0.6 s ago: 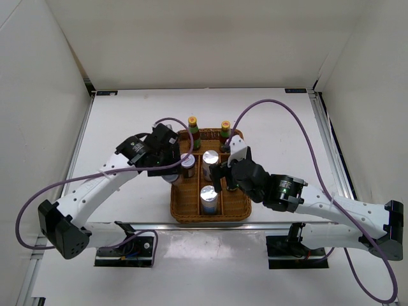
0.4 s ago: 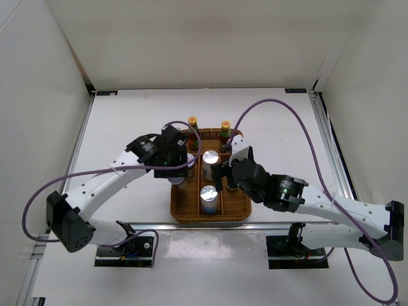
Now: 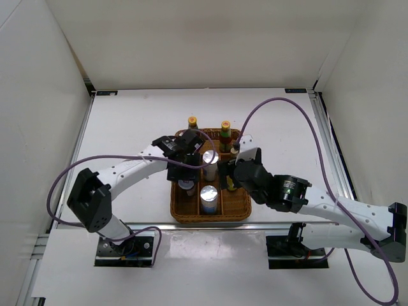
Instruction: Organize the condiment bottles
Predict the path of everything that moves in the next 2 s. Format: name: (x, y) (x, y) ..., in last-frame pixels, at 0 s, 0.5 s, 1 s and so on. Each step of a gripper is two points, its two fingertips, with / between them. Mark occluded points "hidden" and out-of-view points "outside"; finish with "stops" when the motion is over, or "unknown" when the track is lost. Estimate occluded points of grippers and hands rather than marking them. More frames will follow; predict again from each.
robot's left gripper: (179, 182)/(196, 182) (178, 179)/(199, 179) (135, 149)/(159, 144) (99, 151)/(124, 141) (96, 149)/(118, 137)
robot's right gripper: (219, 171)/(242, 163) (231, 165)/(257, 163) (238, 163)/(264, 163) (250, 153)/(277, 154) (263, 144)/(291, 148)

